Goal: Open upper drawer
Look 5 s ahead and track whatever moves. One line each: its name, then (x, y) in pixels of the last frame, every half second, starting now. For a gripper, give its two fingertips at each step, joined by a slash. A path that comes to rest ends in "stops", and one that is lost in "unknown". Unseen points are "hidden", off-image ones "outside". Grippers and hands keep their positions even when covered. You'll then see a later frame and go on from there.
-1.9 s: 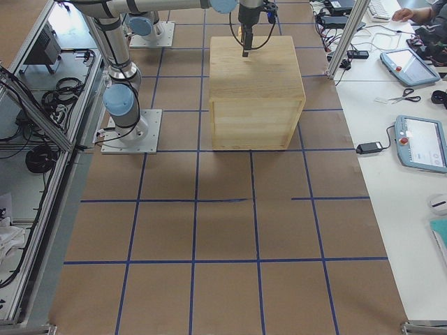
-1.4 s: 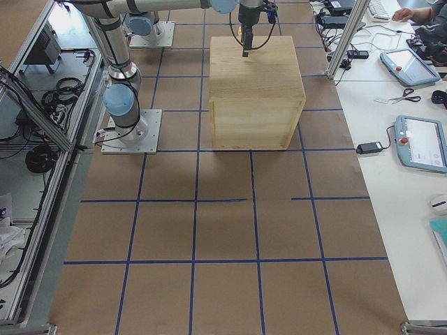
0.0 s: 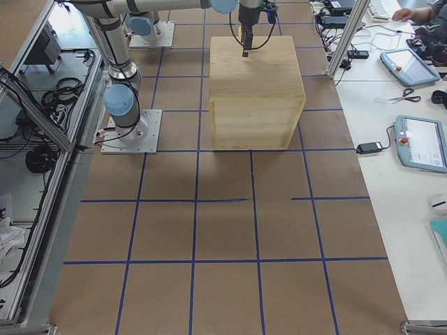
robot's left gripper: outside outside outside outside/(249, 1) (250, 22)/(253, 26) (251, 37)/(253, 41) (250, 43)/(252, 46) stops

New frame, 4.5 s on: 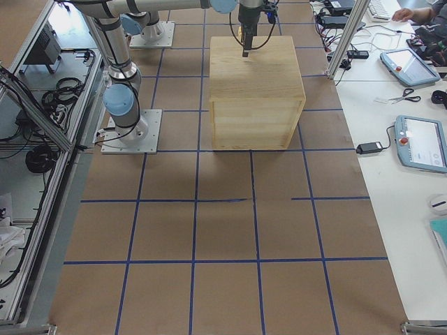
wooden upper drawer: hidden hidden hidden hidden hidden hidden (251, 50) (251, 45) (250, 42) (250, 39) (250, 37)
robot's left gripper: (248, 47)/(251, 50) (249, 45)/(252, 48) (249, 48)/(252, 51) (249, 48)/(251, 52) (250, 46)/(251, 51) (249, 44)/(250, 50) (250, 39)/(251, 44) (248, 35)/(249, 40) (247, 28)/(249, 33) (247, 25)/(249, 30) (246, 23)/(248, 28)

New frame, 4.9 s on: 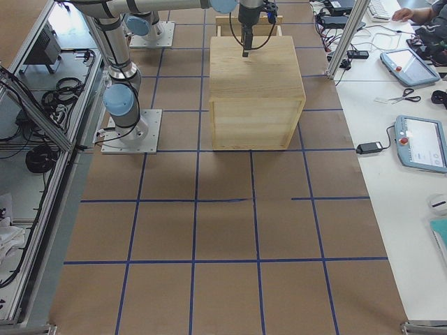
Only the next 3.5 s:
robot's left gripper: (246, 24)/(248, 28) (246, 21)/(248, 26) (244, 17)/(247, 21) (241, 0)/(243, 6) outside outside stops

